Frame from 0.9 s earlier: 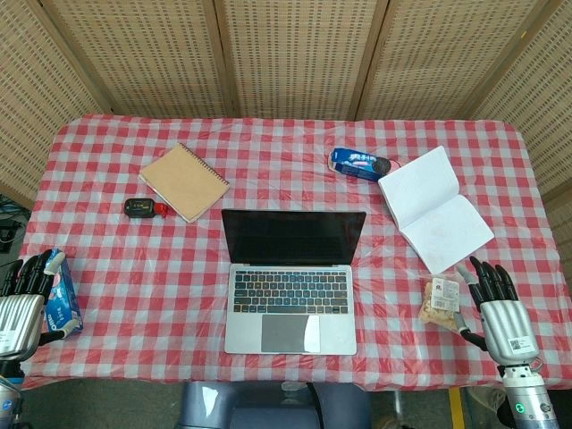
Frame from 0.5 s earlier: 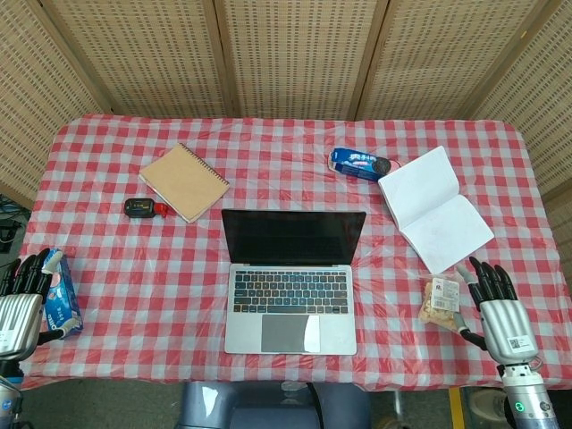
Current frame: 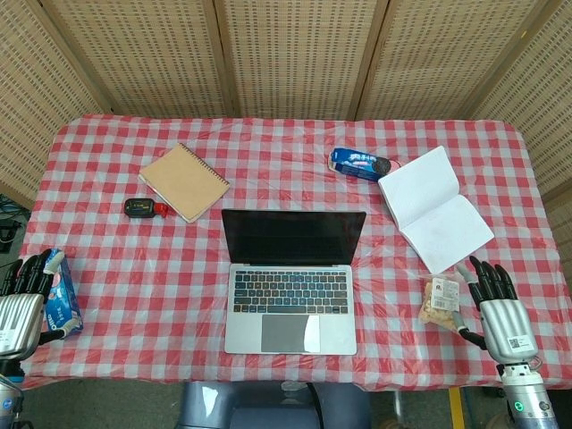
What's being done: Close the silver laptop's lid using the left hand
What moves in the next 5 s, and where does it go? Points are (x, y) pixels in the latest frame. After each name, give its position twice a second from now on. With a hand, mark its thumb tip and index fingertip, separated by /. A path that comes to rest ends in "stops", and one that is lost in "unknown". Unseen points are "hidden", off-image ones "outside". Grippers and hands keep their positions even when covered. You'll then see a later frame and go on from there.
silver laptop: (292, 281) (292, 281) (292, 281) (292, 281) (292, 281) (292, 281) (292, 281) (292, 290) (291, 305) (290, 311) (290, 311)
left robot hand: (76, 322)/(63, 254) (91, 309)/(88, 240) (127, 256)/(144, 211) (173, 211)/(206, 177) (229, 195)/(263, 167) (269, 210)/(298, 184) (287, 219)/(308, 204) (294, 227)/(310, 223) (294, 252)/(308, 252) (281, 282)/(294, 284) (263, 306)/(278, 310)
right robot hand: (455, 313)/(459, 265) (462, 307)/(466, 262) (468, 300)/(476, 255) (478, 296)/(486, 250) (482, 294)/(492, 249) (488, 292)/(499, 248) stops

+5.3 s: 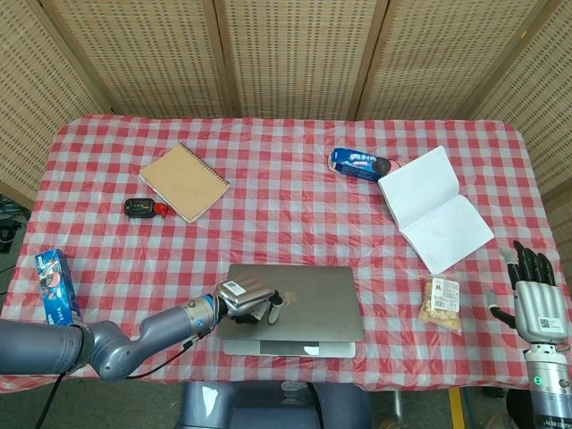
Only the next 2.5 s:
left robot hand: (256, 318)/(272, 322) (256, 325)/(268, 331) (251, 330)/(263, 336) (249, 323)/(266, 320) (217, 302)/(240, 276) (151, 288)/(164, 239)
right robot hand: (491, 290)/(501, 248) (493, 291)/(504, 248) (493, 290)/(504, 247) (491, 290)/(501, 247) (484, 294)/(493, 249) (475, 301)/(483, 254)

